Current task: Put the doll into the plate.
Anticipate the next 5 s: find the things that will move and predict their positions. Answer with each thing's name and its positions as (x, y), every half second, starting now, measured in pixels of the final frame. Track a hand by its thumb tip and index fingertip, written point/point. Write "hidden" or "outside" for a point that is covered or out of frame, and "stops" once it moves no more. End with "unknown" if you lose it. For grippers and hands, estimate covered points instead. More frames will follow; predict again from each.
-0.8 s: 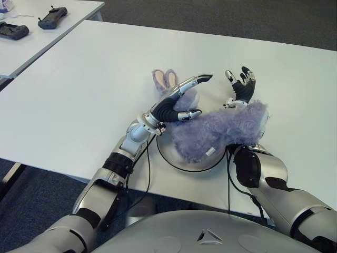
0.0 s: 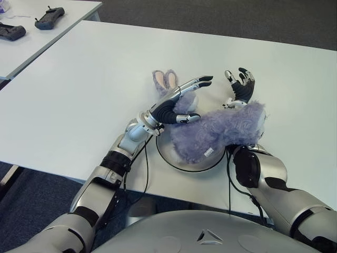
purple plush rabbit doll: (204, 124) (204, 124) (202, 120) (201, 121) (203, 125) (204, 124) (204, 124) (203, 125) (199, 127) (195, 128) (192, 130)
white plate with dark rim: (191, 140) (191, 140) (190, 136) (189, 139) (186, 145) stops
left robot hand: (200, 117)/(212, 77) (200, 118)/(212, 77) (193, 115)/(207, 76) (186, 113)/(202, 74) (181, 112)/(202, 74) (180, 111)/(201, 75) (180, 110)/(201, 75) (179, 108)/(199, 73) (175, 100)/(196, 62) (172, 92)/(192, 52) (167, 84)/(188, 40)

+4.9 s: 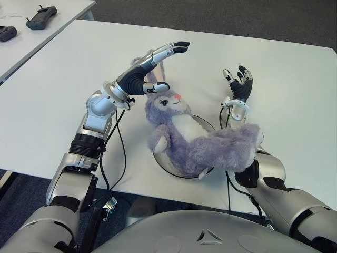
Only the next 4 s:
left robot hand: (168, 86)/(189, 43) (163, 76)/(182, 30) (158, 65)/(174, 16) (153, 54)/(167, 2) (144, 47)/(159, 1) (137, 39)/(150, 0) (142, 36)/(150, 3) (143, 36)/(145, 10) (145, 42)/(146, 22)

